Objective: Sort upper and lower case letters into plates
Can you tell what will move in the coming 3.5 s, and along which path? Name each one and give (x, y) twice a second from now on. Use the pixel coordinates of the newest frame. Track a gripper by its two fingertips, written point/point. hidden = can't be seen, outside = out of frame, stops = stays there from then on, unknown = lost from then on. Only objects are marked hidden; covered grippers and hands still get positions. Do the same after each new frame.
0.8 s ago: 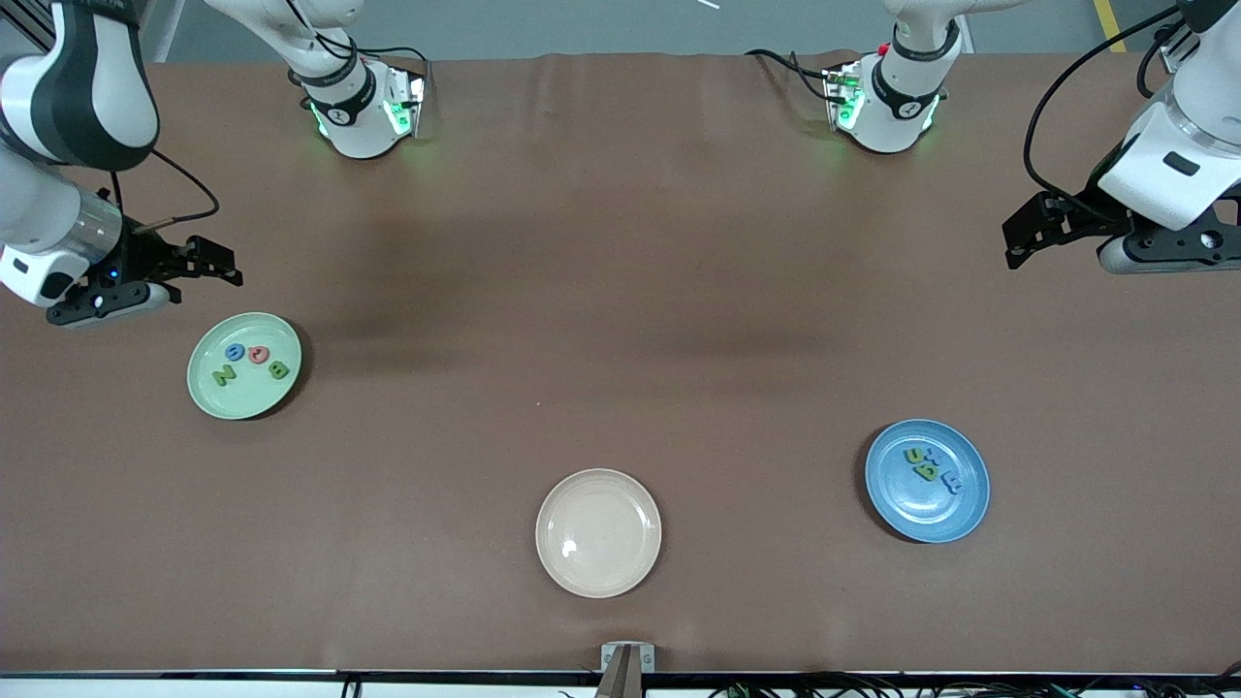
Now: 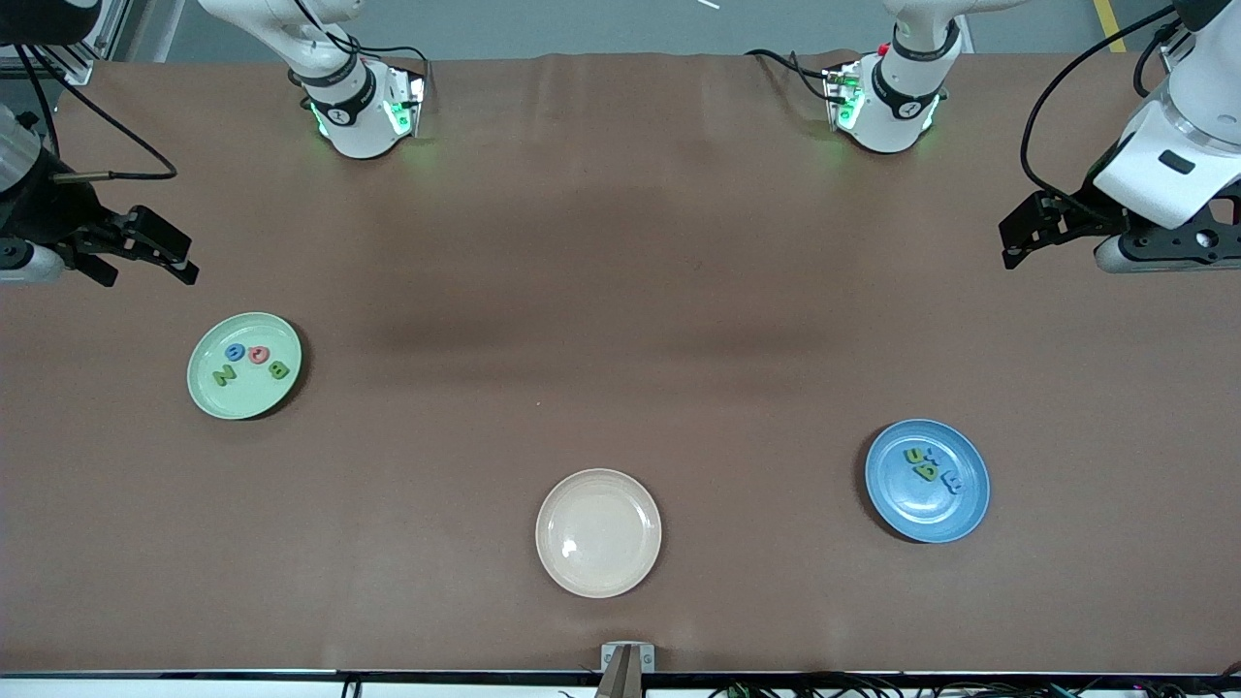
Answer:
robot's right gripper: (119, 281)/(193, 278) (101, 289)/(179, 286) (81, 307)/(160, 306) (87, 298)/(165, 298) (65, 293)/(142, 296) (42, 265)/(119, 271) (32, 258)/(112, 263) (43, 256)/(122, 261)

